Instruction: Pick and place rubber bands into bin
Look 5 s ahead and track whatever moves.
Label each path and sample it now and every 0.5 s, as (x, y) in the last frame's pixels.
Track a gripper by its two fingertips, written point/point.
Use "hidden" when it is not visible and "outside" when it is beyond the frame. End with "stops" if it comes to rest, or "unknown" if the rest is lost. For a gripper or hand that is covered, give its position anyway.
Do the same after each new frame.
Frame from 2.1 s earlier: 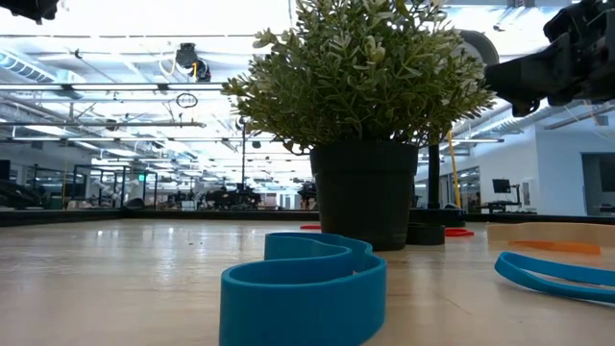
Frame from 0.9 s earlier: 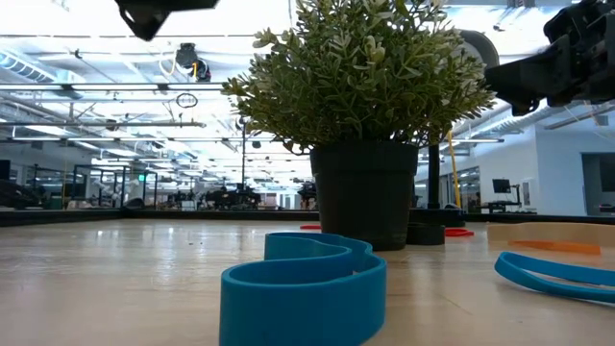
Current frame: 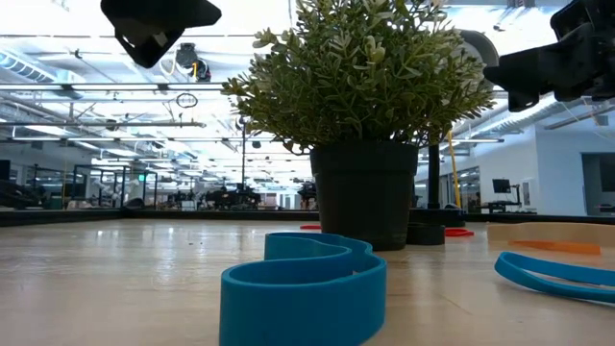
robot's left gripper: (216, 12)/outside (209, 7)/outside outside outside outside outside outside (328, 50)/(251, 77) (340, 177)/(268, 205) (322, 193)/(262, 217) (299, 249)/(275, 260)
robot's right gripper: (494, 69)/(480, 79) (493, 68)/(480, 79) (493, 69)/(480, 80) (493, 69)/(480, 80) (485, 75)/(475, 85) (481, 81)/(472, 90) (481, 84)/(472, 94) (480, 88)/(472, 98) (479, 100)/(471, 110) (478, 109)/(470, 118) (478, 113)/(470, 122)

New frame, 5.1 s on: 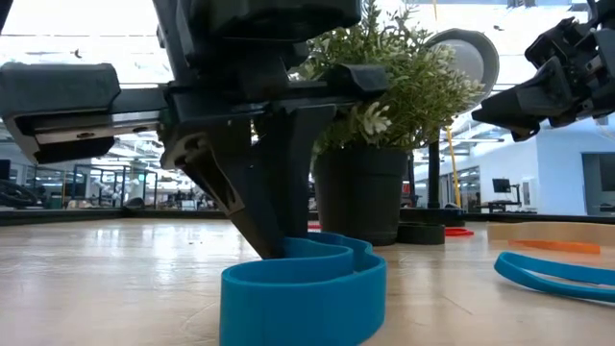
wide blue rubber band: (303, 291) (297, 270) (258, 90) (153, 6) (46, 42) hidden hidden hidden hidden hidden hidden
robot's left gripper: (295, 251)/(277, 260) (278, 245)/(275, 245) outside outside outside outside outside outside outside outside outside

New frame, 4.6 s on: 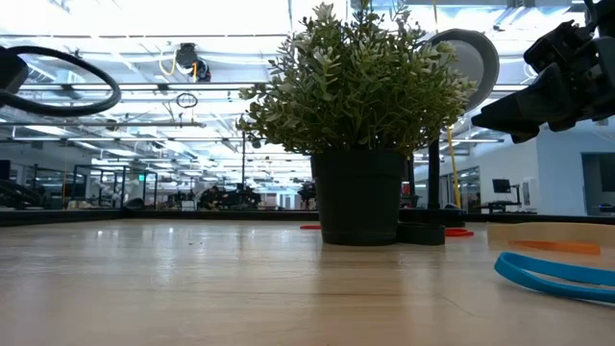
robot's left gripper: outside outside outside outside (91, 49)/(82, 22) outside outside (186, 29)/outside (186, 31)/(168, 2) (184, 41)/(165, 14) (183, 44)/(165, 17)
robot's right gripper: (478, 119)/(470, 127) (478, 119)/(470, 127) (478, 119)/(470, 127) (478, 119)/(470, 127) (478, 119)/(470, 127) (474, 84)/(465, 94) (471, 53)/(460, 63) outside/(505, 20) outside (550, 70)/(503, 80) (524, 179)/(477, 174)

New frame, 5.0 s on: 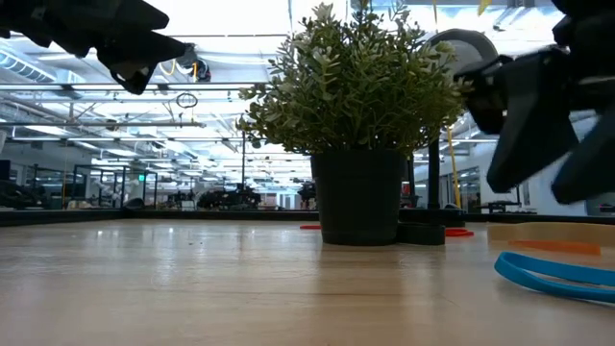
thin blue rubber band: (557, 277) (557, 277) (557, 277) (561, 276) (550, 94) hidden hidden hidden hidden hidden hidden
robot's left gripper: (183, 44)/(165, 17) (183, 45)/(165, 19) (183, 45)/(165, 18) (183, 45)/(165, 18) (183, 44)/(166, 14) (183, 45)/(166, 13) outside outside outside outside outside
robot's right gripper: (524, 179)/(477, 174) (509, 248)/(464, 235) (506, 267)/(484, 260) (504, 260)/(503, 259) (479, 96)/(478, 97) outside outside outside outside outside outside

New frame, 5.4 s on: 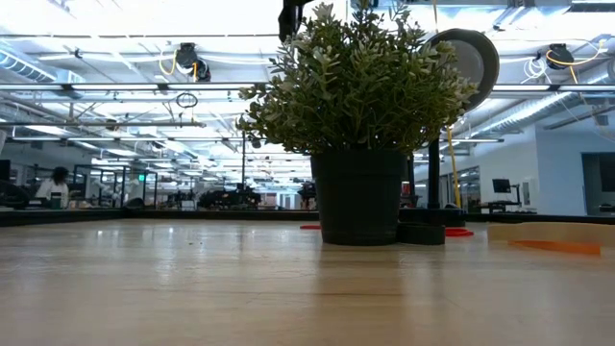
robot's left gripper: outside outside outside (191, 22)/(191, 21) (48, 65)/(48, 64) outside outside outside outside outside (152, 26)/(156, 14)
robot's right gripper: outside outside outside/(380, 2) (411, 55)/(408, 58) (423, 99)/(420, 101) (426, 108)/(423, 110) (421, 101)/(419, 103) (421, 101)/(419, 103) (421, 101)/(419, 103) (422, 101)/(419, 103) (438, 112)/(431, 116)

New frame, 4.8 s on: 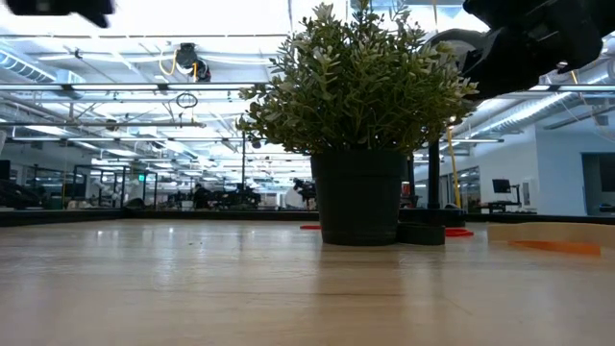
tan rubber band: (552, 235) (552, 235) (552, 235) (552, 235) (552, 235) (552, 235) (552, 235) (546, 225) (520, 180) (490, 125) (443, 32)
robot's left gripper: (104, 28)/(108, 15) (187, 38)/(191, 29) (204, 36)/(208, 28) stops
robot's right gripper: (429, 100)/(422, 104) (471, 144)/(464, 147) (511, 176)/(504, 180) (513, 204)/(507, 204) (516, 228)/(511, 225) (517, 233)/(511, 230) (516, 233)/(514, 231) (515, 230)/(515, 230) (505, 170)/(505, 170) (451, 67)/(451, 67) outside

